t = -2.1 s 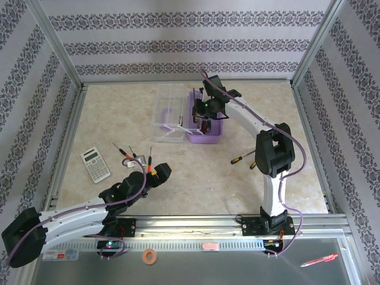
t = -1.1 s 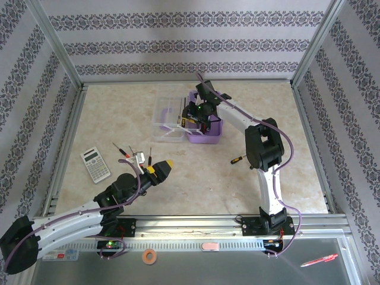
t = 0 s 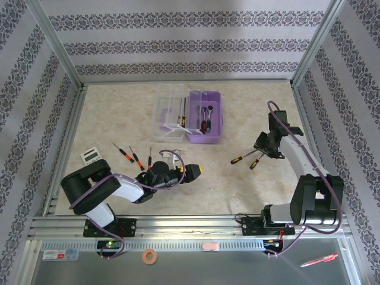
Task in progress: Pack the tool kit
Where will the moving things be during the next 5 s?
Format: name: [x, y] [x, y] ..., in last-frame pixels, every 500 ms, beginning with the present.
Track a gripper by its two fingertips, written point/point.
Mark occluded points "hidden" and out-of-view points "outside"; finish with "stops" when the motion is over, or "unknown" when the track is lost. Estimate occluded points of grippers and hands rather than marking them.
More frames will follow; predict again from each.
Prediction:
file with black-yellow handle: [259, 159] [259, 159] [260, 159] [259, 156] [247, 143] [223, 124] [201, 114] [192, 110] [190, 112] [188, 113] [188, 114]
robot's left gripper: [190, 169]/[201, 168] [190, 160]/[202, 158] [173, 159]/[188, 157] [164, 162]/[179, 161] [155, 164]/[169, 161] [146, 164]/[161, 161] [145, 165]/[159, 160] [143, 165]/[158, 159] [147, 165]/[162, 160] [147, 164]/[161, 159] [145, 167]/[159, 161]
robot's right gripper: [258, 147]/[264, 151] [255, 158]/[261, 162] [256, 162]/[259, 164] [256, 162]/[257, 163] [245, 146]/[247, 147] [216, 129]/[216, 129] [192, 113]/[193, 113] [190, 117]/[191, 117] [186, 118]/[191, 119] [190, 110]/[195, 112] [214, 111]/[219, 113]

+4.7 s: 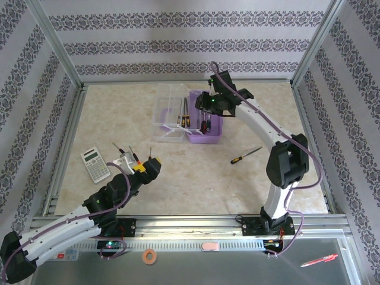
file with black-yellow handle: [245, 156] [245, 156] [245, 156] [245, 156] [244, 157] [244, 157] [242, 155] [241, 149] [237, 137] [224, 121] [201, 109]
robot's left gripper: [145, 164]/[158, 159] [147, 168]/[160, 164] [149, 171]/[162, 166] [149, 173]/[161, 168] [149, 173]/[161, 168] [149, 173]/[161, 168] [149, 173]/[161, 168] [147, 172]/[160, 167] [145, 172]/[158, 166] [142, 169]/[156, 162] [138, 167]/[151, 158]
robot's right gripper: [198, 105]/[203, 107] [228, 118]/[233, 121] [240, 134]/[247, 138] [242, 147]/[250, 151] [240, 157]/[248, 161] [237, 158]/[244, 162] [239, 158]/[240, 158] [238, 154]/[239, 154] [236, 143]/[237, 143] [219, 122]/[220, 122] [199, 113]/[200, 113]

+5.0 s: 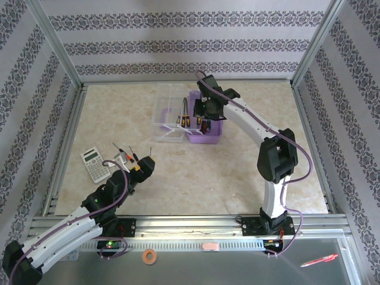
file with black-yellow handle: [201, 109] [194, 111] [194, 112] [195, 114] stops
robot's left gripper: [138, 167]/[151, 158] [137, 170]/[150, 160] [137, 169]/[149, 160] [136, 170]/[149, 161] [131, 166]/[145, 156] [136, 158]/[150, 153] [148, 157]/[156, 157] [150, 161]/[157, 162] [147, 162]/[155, 162] [149, 164]/[155, 164] [151, 164]/[155, 164]
robot's right gripper: [200, 113]/[201, 114] [193, 115]/[194, 115] [193, 115]/[196, 115] [193, 114]/[198, 114] [196, 108]/[202, 108] [226, 134]/[232, 136] [231, 142]/[236, 145] [220, 147]/[225, 151] stops

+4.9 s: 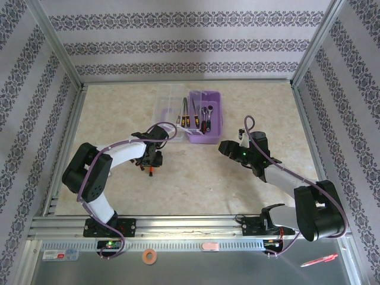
orange-black screwdriver: [151, 163] [155, 145] [165, 125] [178, 110] stops
robot's left gripper: [150, 164]/[155, 164] [149, 156]/[152, 156] [164, 124]/[167, 124] [176, 106]/[179, 106] [174, 108]/[178, 108] [172, 106]/[184, 105] [125, 141]/[141, 136] [123, 163]/[133, 158] [120, 155]/[128, 150] [122, 157]/[126, 154] [121, 157]/[125, 155]
robot's right gripper: [218, 146]/[224, 149] [219, 145]/[225, 149] [219, 145]/[225, 148] [220, 145]/[225, 148] [218, 145]/[224, 149] [218, 146]/[224, 150] [206, 150]/[212, 151] [195, 151]/[202, 150] [196, 152]/[203, 150] [197, 152]/[204, 150] [199, 150]/[206, 149]

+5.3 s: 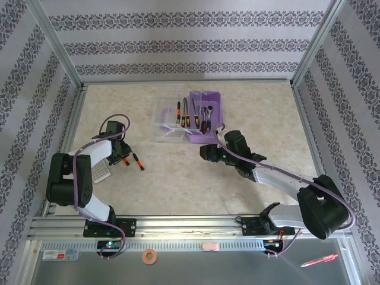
orange-black screwdriver: [121, 156] [135, 128] [148, 106] [156, 107] [165, 108] [171, 108] stops
robot's left gripper: [122, 156]/[124, 155] [122, 137]/[124, 136] [156, 104]/[159, 103] [174, 107]/[176, 107] [171, 106]/[179, 105] [135, 133]/[154, 129] [125, 179]/[142, 170] [125, 176]/[137, 169] [131, 154]/[139, 150] [136, 154]/[140, 152] [133, 159]/[139, 156]
robot's right gripper: [200, 149]/[207, 148] [199, 149]/[206, 148] [203, 146]/[210, 147] [210, 145]/[216, 145] [211, 144]/[218, 145] [215, 145]/[222, 146] [206, 156]/[213, 156] [196, 154]/[203, 154] [197, 151]/[205, 150] [201, 151]/[209, 150] [204, 152]/[212, 152]

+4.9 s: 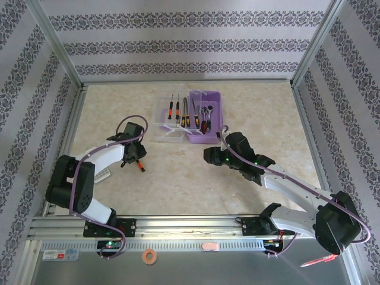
orange-black screwdriver: [137, 161] [134, 162] [132, 164] [144, 145] [157, 127] [170, 108] [173, 108] [176, 108] [173, 110] stops
robot's left gripper: [135, 156]/[140, 154] [131, 160]/[137, 157] [131, 167]/[134, 166] [136, 164]/[138, 163] [150, 127]/[152, 126] [172, 111]/[173, 111] [177, 109]/[179, 109] [176, 110]/[178, 110] [172, 111]/[178, 111] [149, 105]/[156, 104] [146, 132]/[149, 131]
robot's right gripper: [204, 152]/[212, 152] [203, 154]/[210, 153] [203, 154]/[210, 153] [202, 153]/[210, 153] [208, 145]/[221, 150] [215, 142]/[229, 147] [219, 143]/[232, 149] [221, 148]/[234, 155] [220, 148]/[233, 155] [228, 132]/[240, 137] [226, 118]/[232, 120]

